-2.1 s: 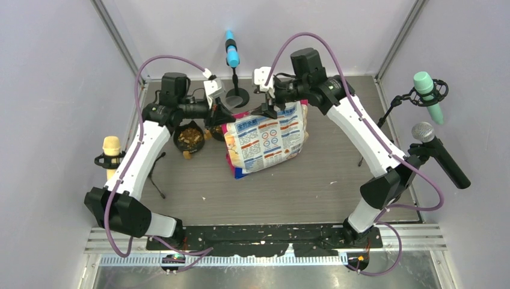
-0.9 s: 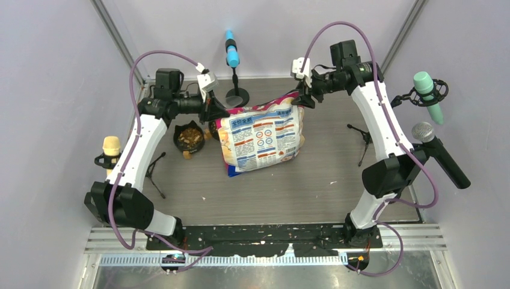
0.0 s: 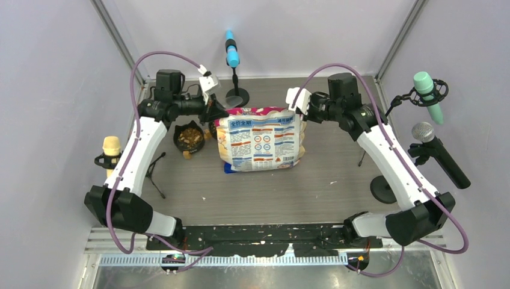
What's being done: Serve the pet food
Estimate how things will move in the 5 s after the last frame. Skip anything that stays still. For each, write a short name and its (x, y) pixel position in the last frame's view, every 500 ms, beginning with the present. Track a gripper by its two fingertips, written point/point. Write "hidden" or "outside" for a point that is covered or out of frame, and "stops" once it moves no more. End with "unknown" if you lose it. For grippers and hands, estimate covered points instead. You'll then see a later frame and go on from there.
robot's left gripper: (228, 113)/(228, 113) (228, 114)/(228, 114) (229, 114)/(229, 114) (229, 116)/(229, 116) (229, 117)/(229, 117) (227, 119)/(227, 119) (226, 117)/(226, 117) (229, 114)/(231, 120) (240, 112)/(242, 119) (241, 113)/(241, 113) (238, 114)/(238, 114)
robot's right gripper: (299, 108)/(300, 108) (292, 108)/(297, 87) (264, 117)/(263, 92) (264, 116)/(262, 102) (263, 110)/(263, 110) (265, 112)/(265, 112) (267, 109)/(267, 109) stops

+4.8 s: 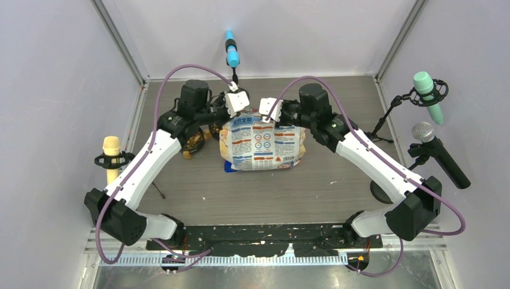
robot's left gripper: (239, 113)/(239, 113) (235, 115)/(235, 116) (229, 108)/(232, 117) (226, 113)/(227, 115) stops
robot's right gripper: (269, 108)/(269, 108) (267, 108)/(267, 107) (256, 117)/(258, 97) (236, 116)/(237, 104) (233, 114)/(232, 105) (236, 124)/(233, 109) (235, 116)/(234, 115) (235, 115)/(235, 114) (243, 112)/(243, 112) (254, 111)/(254, 111) (276, 105)/(276, 105)

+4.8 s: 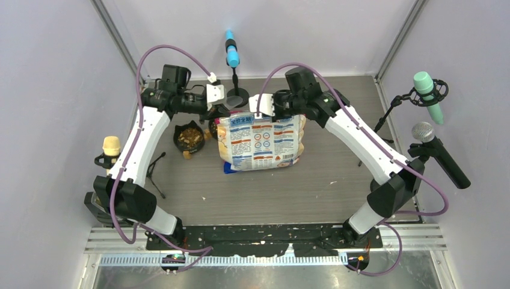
robot's right gripper: (269, 107)/(269, 107) (284, 103)/(284, 103) (330, 93)/(330, 92) (299, 90)/(306, 69) (257, 113)/(255, 93) (254, 113)/(253, 109) (264, 112)/(264, 111) (268, 110)/(268, 110) (279, 109)/(279, 108) (289, 108)/(289, 108) (296, 106)/(296, 106)

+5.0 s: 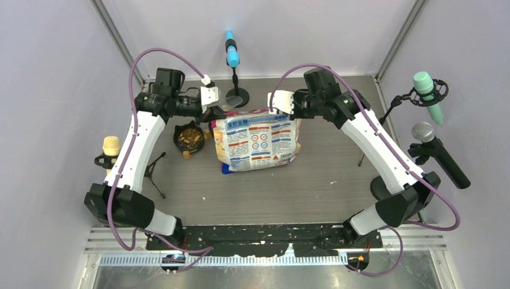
colorful pet food bag: (257, 140) (254, 138) (253, 137) (253, 137) (253, 137) (253, 137) (253, 137) (260, 138) (283, 143) (292, 144) (280, 138)
robot's left gripper: (225, 116)/(225, 116) (222, 117)/(222, 117) (219, 113)/(220, 121) (219, 111)/(221, 120) (220, 118)/(220, 119) (219, 116)/(220, 120) (217, 107)/(219, 116) (203, 88)/(215, 108) (190, 73)/(211, 84) (241, 135)/(255, 141) (240, 123)/(256, 133)
robot's right gripper: (297, 106)/(297, 106) (321, 103)/(321, 103) (331, 104)/(335, 91) (283, 80)/(296, 61) (235, 116)/(241, 94) (234, 120)/(237, 97) (254, 116)/(255, 105) (259, 114)/(259, 114) (294, 125)/(294, 125) (303, 128)/(303, 128) (291, 121)/(291, 121)

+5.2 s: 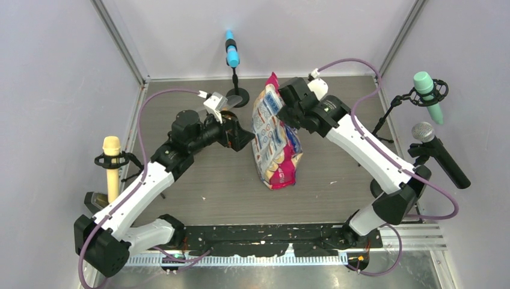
robot's left gripper: (238, 124)/(254, 134) (238, 121)/(255, 135) (249, 123)/(269, 136) (265, 119)/(287, 131) (277, 115)/(293, 118) (282, 122)/(282, 122) (268, 119)/(268, 119) (257, 113)/(257, 113) (254, 106)/(258, 114) (248, 106)/(254, 119) (242, 112)/(249, 123)
robot's right gripper: (280, 114)/(283, 116) (281, 90)/(298, 95) (271, 93)/(285, 94) (280, 95)/(280, 95) (283, 95)/(283, 95) (284, 95)/(284, 95) (297, 103)/(297, 103) (293, 105)/(293, 106) (290, 87)/(304, 97) (283, 88)/(295, 73) (264, 112)/(264, 95)

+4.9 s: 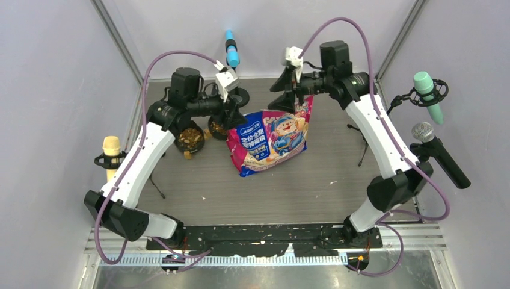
robot's left gripper: (241, 109)/(248, 121) (243, 123)/(246, 130) (241, 127)/(242, 130) (242, 129)/(242, 129) (239, 116)/(239, 116) (239, 120)/(240, 121) (239, 109)/(242, 117) (237, 117)/(239, 121) (237, 119)/(237, 119) stops
robot's right gripper: (267, 108)/(268, 91) (265, 123)/(264, 110) (277, 117)/(277, 109) (282, 114)/(282, 114) (285, 115)/(286, 115) (285, 119)/(285, 118) (265, 116)/(267, 102) (242, 123)/(244, 104) (243, 119)/(243, 113) (247, 115)/(247, 115) (255, 113)/(255, 112)

